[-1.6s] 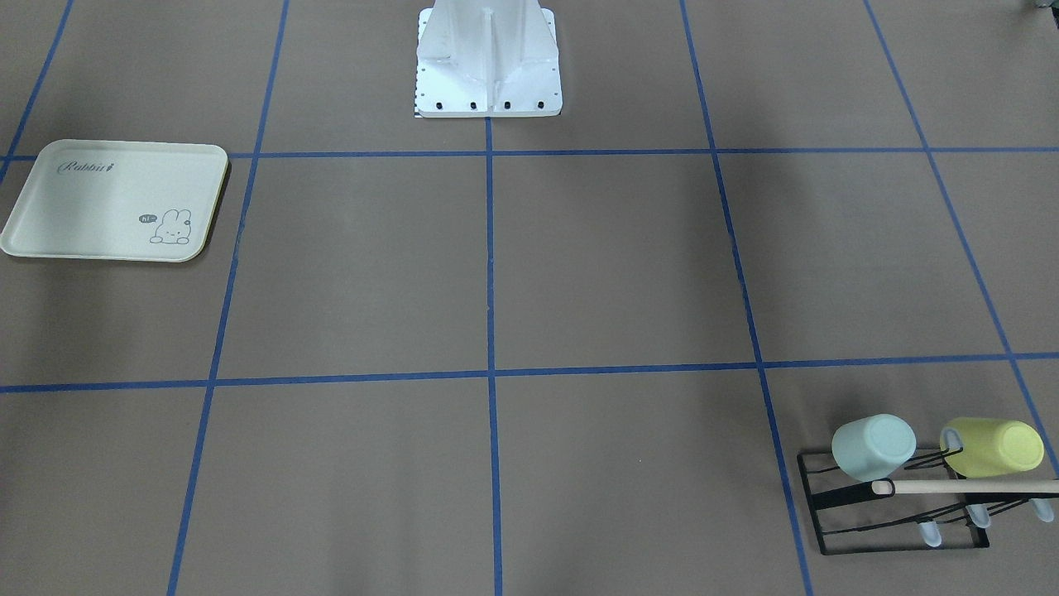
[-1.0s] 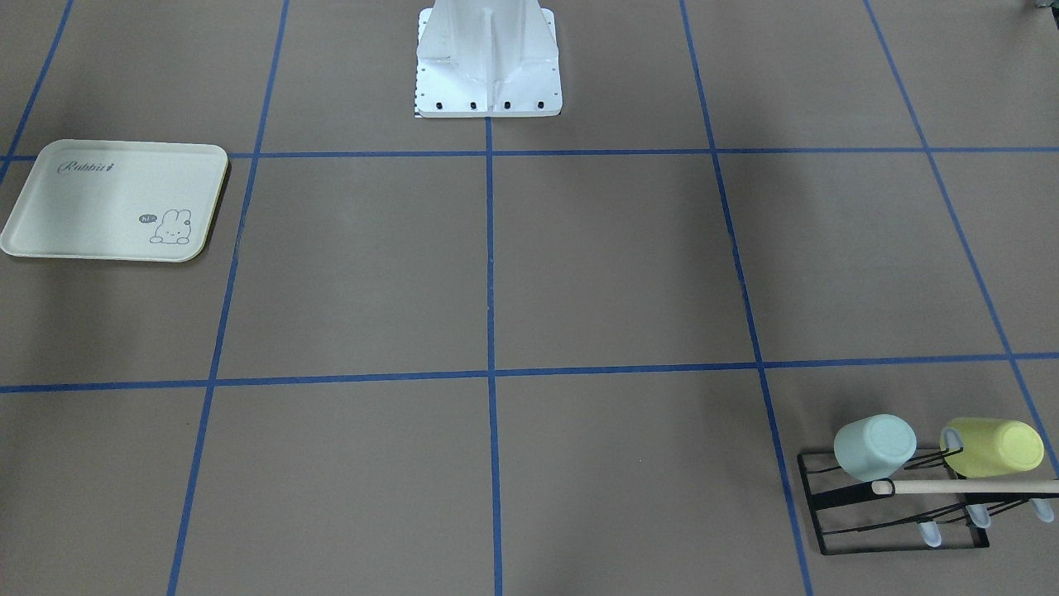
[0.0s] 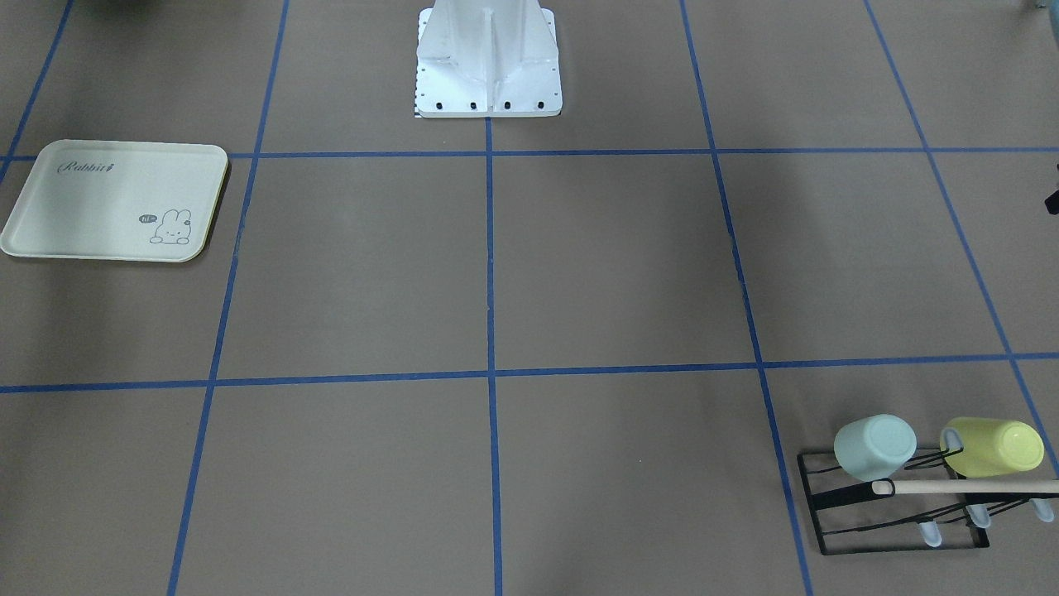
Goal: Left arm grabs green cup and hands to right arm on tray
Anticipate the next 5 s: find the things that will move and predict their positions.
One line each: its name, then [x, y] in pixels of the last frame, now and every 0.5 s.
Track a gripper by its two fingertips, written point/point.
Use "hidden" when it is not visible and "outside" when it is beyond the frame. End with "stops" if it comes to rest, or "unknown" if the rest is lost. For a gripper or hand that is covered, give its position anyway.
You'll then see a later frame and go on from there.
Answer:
pale green cup: [874, 447] [874, 447] [874, 447] [874, 447] [874, 447] [873, 448] [871, 450] [879, 447] [902, 438] [880, 398] [809, 322]
robot's left gripper: outside/[1047, 212] [1032, 273]/[956, 263] [972, 334]/[891, 324] [931, 389]/[851, 379] [926, 420]/[849, 412] [925, 438]/[848, 430] [923, 445]/[847, 437] [918, 449]/[848, 441] [931, 445]/[875, 440] [959, 406]/[898, 404] [884, 326]/[830, 332]

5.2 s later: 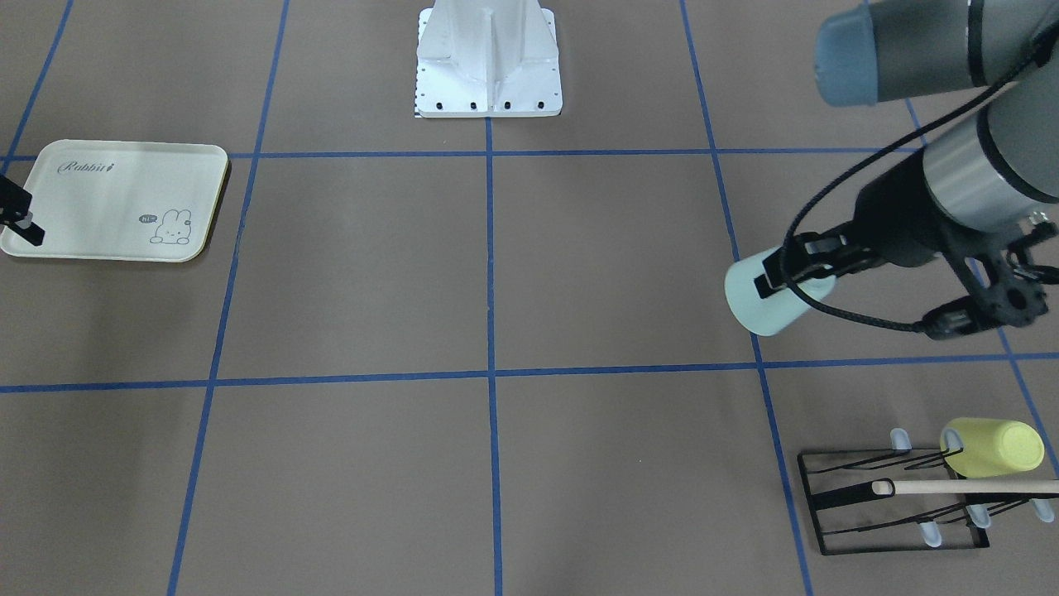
pale green cup: [778, 288] [664, 251] [551, 214] [507, 173] [480, 131] [458, 87] [436, 42] [425, 38] [416, 36] stops
robot's left gripper: [815, 282]/[767, 291] [662, 234]/[621, 246] [569, 210]/[535, 218] [529, 165]/[502, 169] [505, 128]/[489, 135] [485, 78]/[469, 83] [458, 42]/[444, 48] [445, 41]/[432, 49] [433, 41]/[420, 49] [437, 30]/[424, 37] [434, 33]/[421, 40]
robot's right gripper: [38, 240]/outside [171, 240]/[117, 259] [267, 189]/[232, 215] [330, 112]/[314, 152] [352, 31]/[361, 89] outside/[370, 56] outside/[383, 44] outside/[392, 29] outside/[396, 19] outside/[396, 22] outside/[397, 28]

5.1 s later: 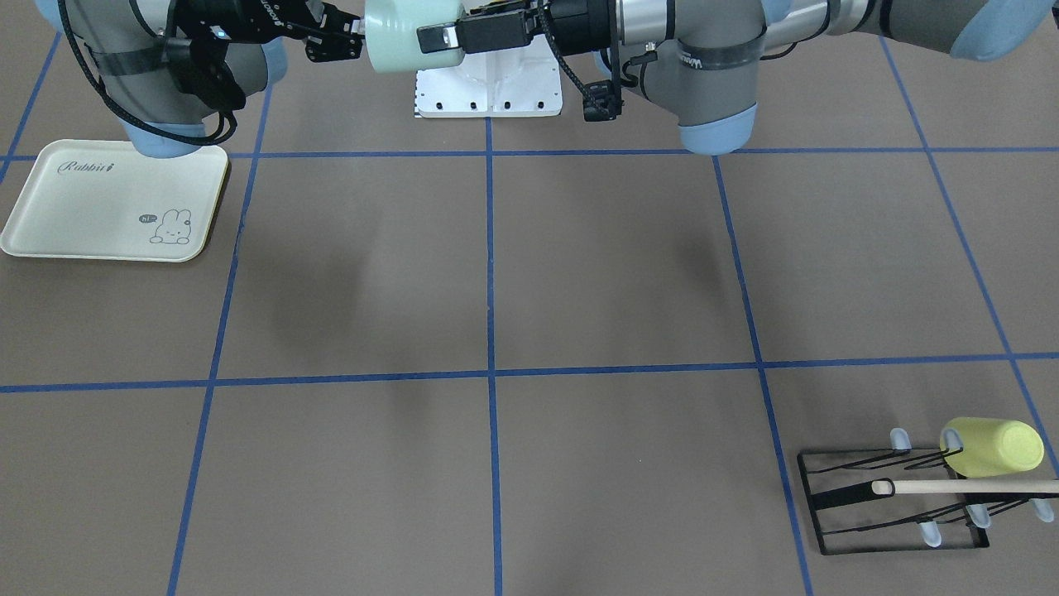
pale green cup: [412, 30] [410, 28] [408, 27] [388, 46] [325, 90] [227, 144] [129, 197] [42, 252] [13, 272] [35, 240] [57, 208]
robot's left gripper: [434, 35]/[421, 42] [435, 37]/[420, 43] [444, 31]/[426, 37] [480, 39]/[461, 45] [571, 89]/[557, 90] [645, 145]/[626, 143] [695, 200]/[673, 205] [716, 224]/[694, 232] [723, 232]/[702, 243] [726, 239]/[706, 254] [731, 244]/[710, 258]
robot's right gripper: outside/[397, 28] [391, 1]/[395, 11] [389, 1]/[391, 4] [375, 8]/[376, 11] [325, 93]/[325, 95] [230, 172]/[229, 174] [127, 190]/[127, 191] [33, 242]/[32, 243] [2, 276]/[0, 277] [54, 223]/[52, 223] [76, 192]/[73, 193]

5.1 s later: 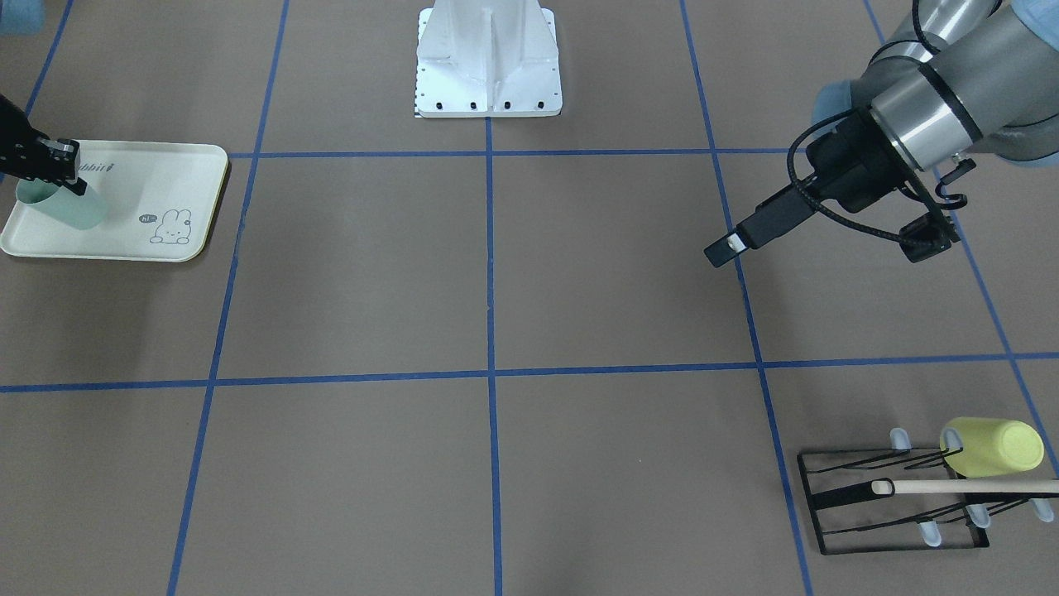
pale green cup: [61, 202] [85, 196] [94, 196] [100, 197] stops
robot's left gripper: [732, 244]/[711, 258] [732, 244]/[711, 258] [730, 244]/[709, 258] [736, 246]/[715, 260] [815, 278]/[787, 287] [948, 304]/[908, 306] outside/[1011, 285] outside outside outside outside
robot's right gripper: [83, 191]/[80, 191] [106, 187]/[103, 187] [111, 186]/[108, 186] [118, 175]/[71, 179] [75, 167]/[14, 173] [6, 190]/outside outside outside outside outside outside

